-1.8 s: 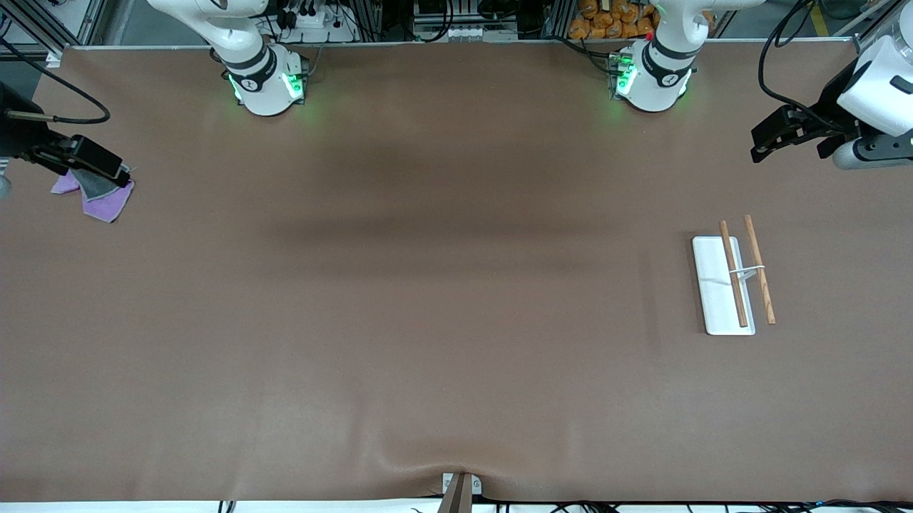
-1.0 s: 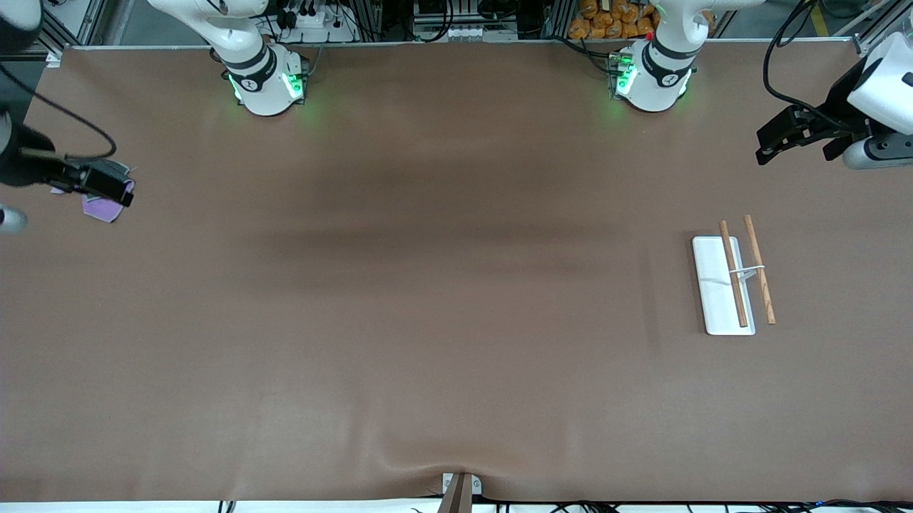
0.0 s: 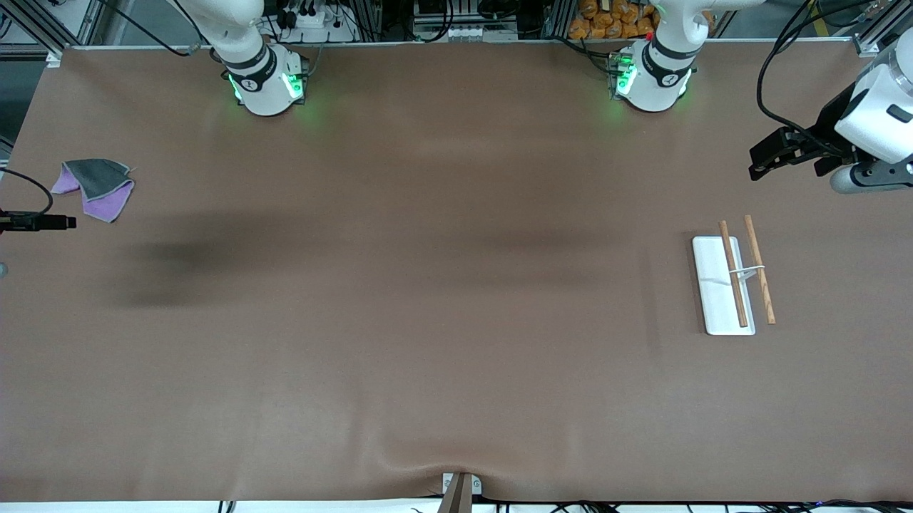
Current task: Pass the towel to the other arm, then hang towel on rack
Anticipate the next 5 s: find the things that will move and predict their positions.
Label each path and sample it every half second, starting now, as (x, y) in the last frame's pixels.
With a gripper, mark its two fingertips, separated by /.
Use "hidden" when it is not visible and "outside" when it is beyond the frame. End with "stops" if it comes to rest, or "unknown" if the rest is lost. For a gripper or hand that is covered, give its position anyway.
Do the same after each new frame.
grey and purple towel: (98, 188) (98, 188) (98, 188) (98, 188) (98, 188) (98, 191) (94, 204) (98, 201) (134, 196) (211, 203) (303, 214)
robot's left gripper: (754, 176)/(813, 171) (753, 176)/(812, 171) (749, 175)/(808, 170) (742, 181)/(800, 177) (752, 184)/(810, 178) (752, 187)/(809, 181) (751, 184)/(809, 178) (749, 187)/(806, 181) (744, 190)/(800, 185) (708, 221)/(758, 219) (610, 257)/(655, 246)
robot's right gripper: (28, 220)/(72, 222) (30, 209)/(69, 206) (42, 201)/(76, 193) (64, 197)/(90, 186) (73, 190)/(88, 183) (87, 189)/(90, 187) (64, 186)/(64, 186) (40, 173)/(41, 173) (74, 163)/(75, 163) (159, 171)/(159, 171) (270, 182)/(271, 182)

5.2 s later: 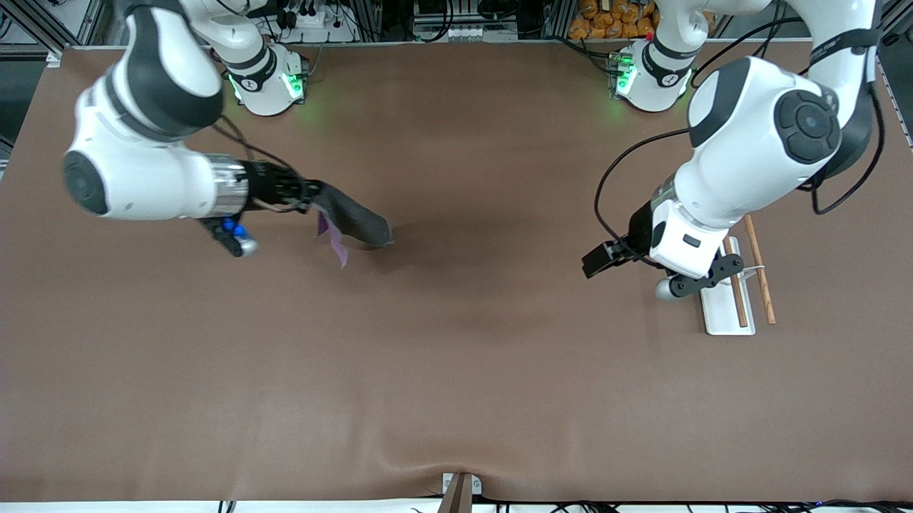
grey and purple towel: (349, 221) (433, 235) (482, 253) (496, 261) (514, 263) (514, 264) (514, 265) (526, 261) (578, 263) (626, 263) (679, 266)
robot's left gripper: (588, 272)/(630, 256) (542, 292)/(580, 270) (506, 275)/(537, 245) (508, 259)/(533, 222) (507, 249)/(526, 215) (499, 234)/(511, 213) (505, 226)/(506, 223) (522, 227)/(524, 224) (583, 237)/(585, 235) (648, 236)/(651, 235) (704, 242)/(707, 242)
robot's right gripper: (320, 186)/(320, 186) (414, 204)/(414, 205) (472, 223)/(472, 224) (496, 220)/(496, 221) (504, 221)/(504, 221) (505, 220)/(505, 221) (507, 217)/(507, 218) (497, 222)/(495, 237) (443, 224)/(445, 266) (331, 208)/(356, 244) (197, 215)/(236, 233)

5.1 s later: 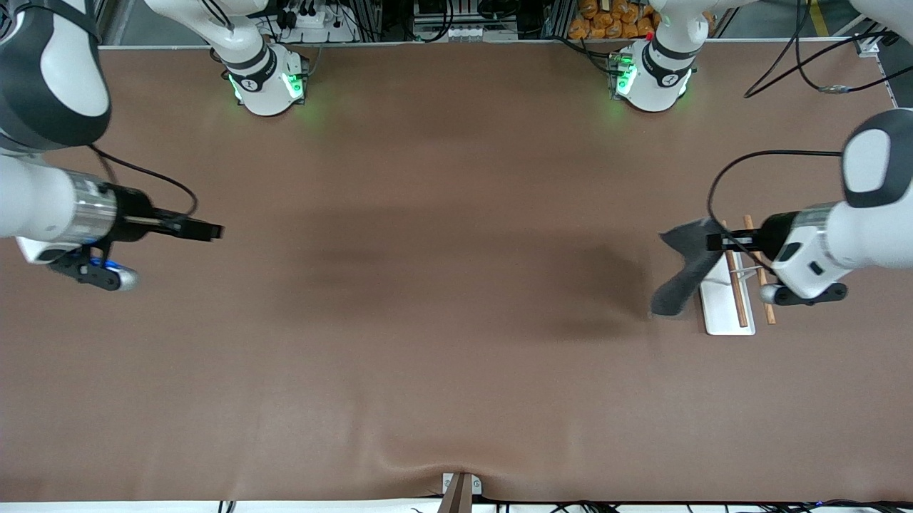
grey and purple towel: (688, 266) (719, 265) (735, 269) (738, 271) (740, 271) (742, 269) (739, 271) stops
robot's left gripper: (714, 243)/(717, 243) (751, 245)/(753, 245) (775, 249)/(778, 250) (792, 255)/(794, 256) (798, 258)/(800, 259) (804, 258)/(805, 259) (804, 260)/(806, 261) (802, 254)/(820, 267) (820, 260)/(847, 278) (801, 253)/(836, 261) (734, 238)/(783, 232)
robot's right gripper: (177, 219)/(219, 231) (70, 216)/(123, 213) (73, 190)/(126, 190) (55, 172)/(113, 173) (56, 179)/(114, 180) (52, 166)/(113, 165) (73, 165)/(134, 161) (51, 162)/(113, 160) (45, 161)/(108, 159) (40, 163)/(103, 161) (46, 174)/(108, 172)

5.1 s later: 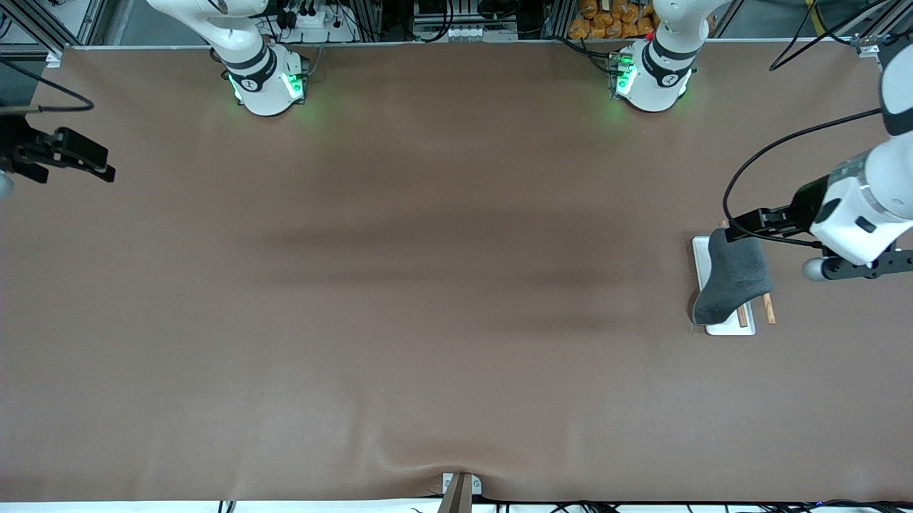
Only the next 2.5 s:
robot's left gripper: (730, 236)/(781, 231) (737, 231)/(790, 225) (735, 220)/(792, 214) (763, 204)/(820, 194) (765, 183)/(824, 174) (768, 169)/(828, 164)
robot's right gripper: (50, 178)/(112, 177) (69, 197)/(128, 196) stops

